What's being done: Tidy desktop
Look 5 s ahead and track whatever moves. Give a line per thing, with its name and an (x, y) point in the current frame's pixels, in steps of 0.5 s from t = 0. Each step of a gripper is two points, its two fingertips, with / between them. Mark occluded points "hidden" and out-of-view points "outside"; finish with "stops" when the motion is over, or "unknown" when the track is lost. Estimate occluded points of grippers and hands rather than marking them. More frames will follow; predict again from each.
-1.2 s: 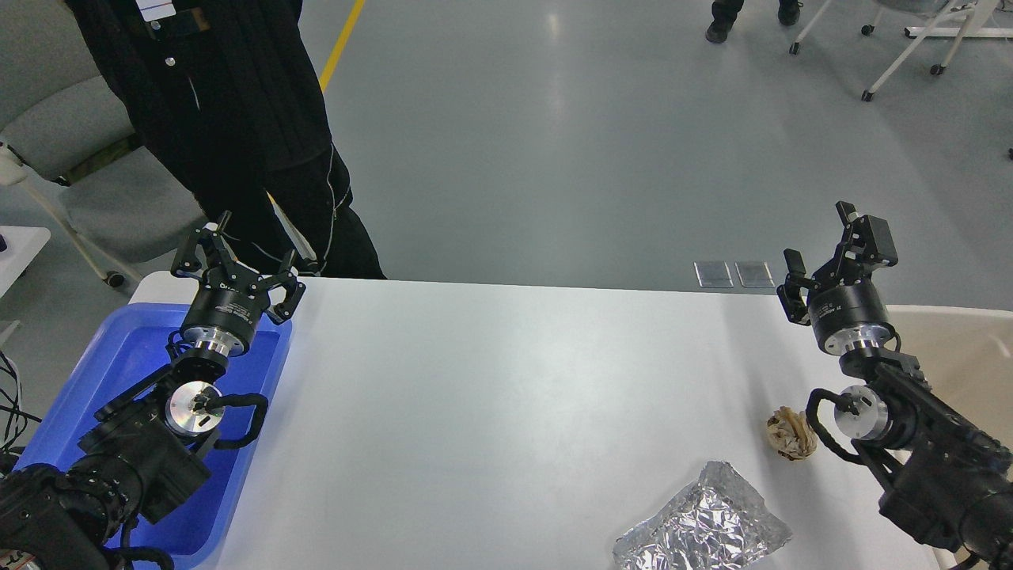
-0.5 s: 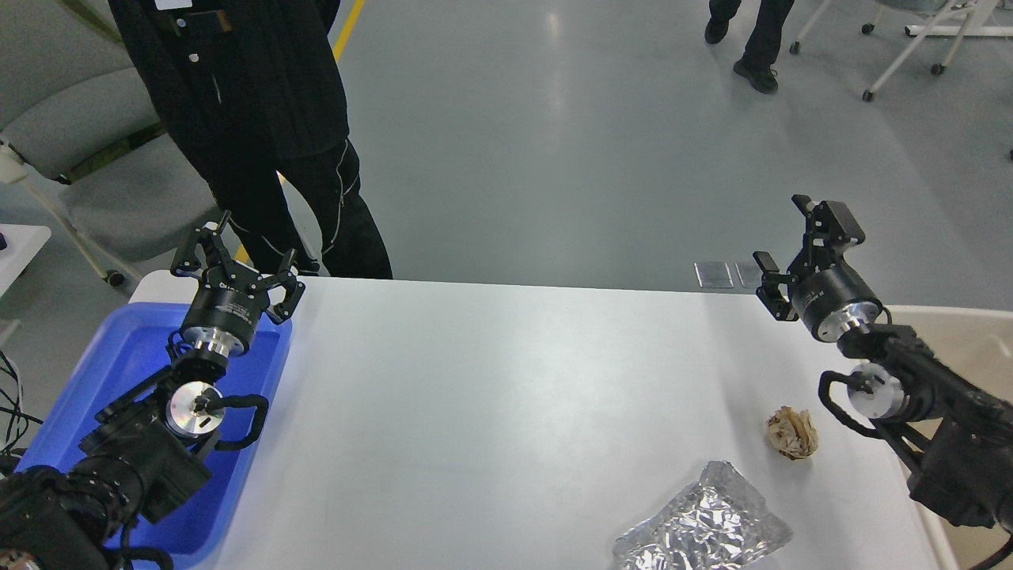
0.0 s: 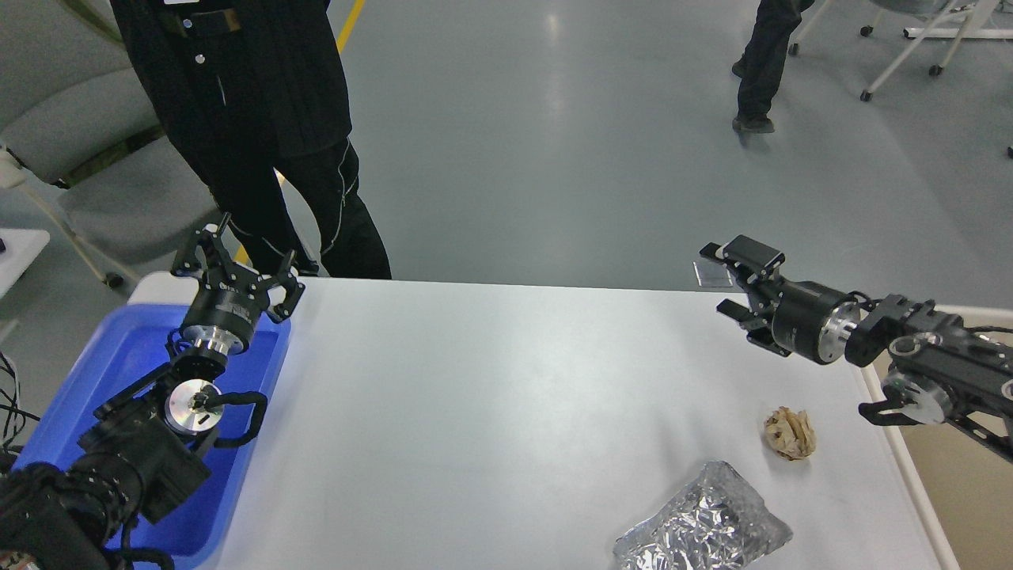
crumpled silver foil tray: (701, 524) (701, 524) (701, 524) (701, 524) (700, 523) (707, 493) (725, 439) (744, 356) (770, 310) (863, 313) (955, 325)
robot's right gripper: (701, 245)/(719, 293) (679, 383)/(727, 377) (713, 480)/(752, 450) (718, 512)/(748, 488) (722, 495)/(722, 495) (729, 478)/(729, 478) (752, 405)/(752, 405) (767, 310)/(767, 310) (815, 275)/(815, 275) (968, 282)/(968, 282) outside

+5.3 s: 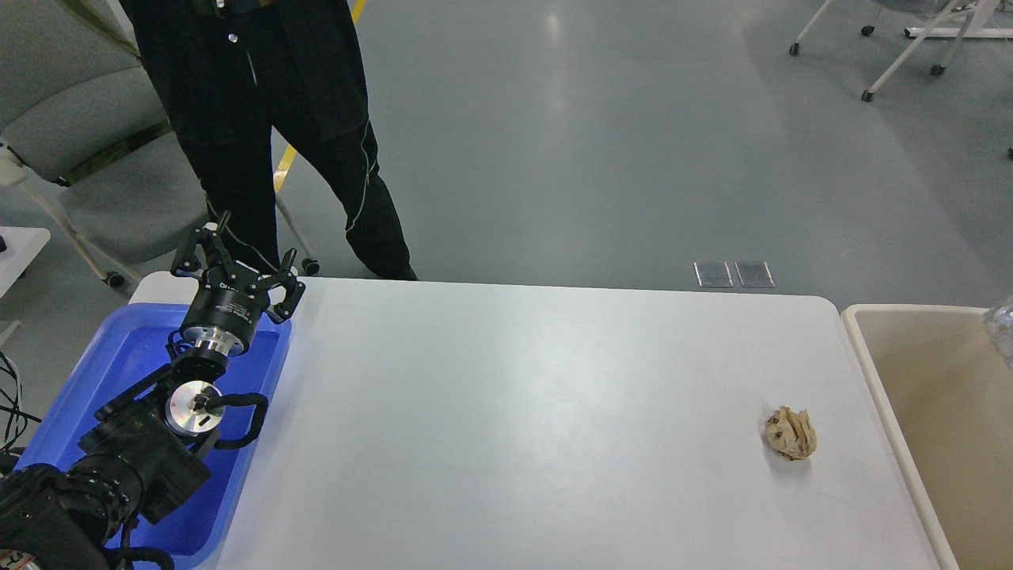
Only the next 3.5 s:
crumpled silver foil tray: (1005, 331) (1001, 374) (994, 402) (923, 467) hidden hidden hidden hidden
robot's right gripper: outside outside outside outside outside outside (965, 225)/(923, 283) (855, 199)/(814, 250)

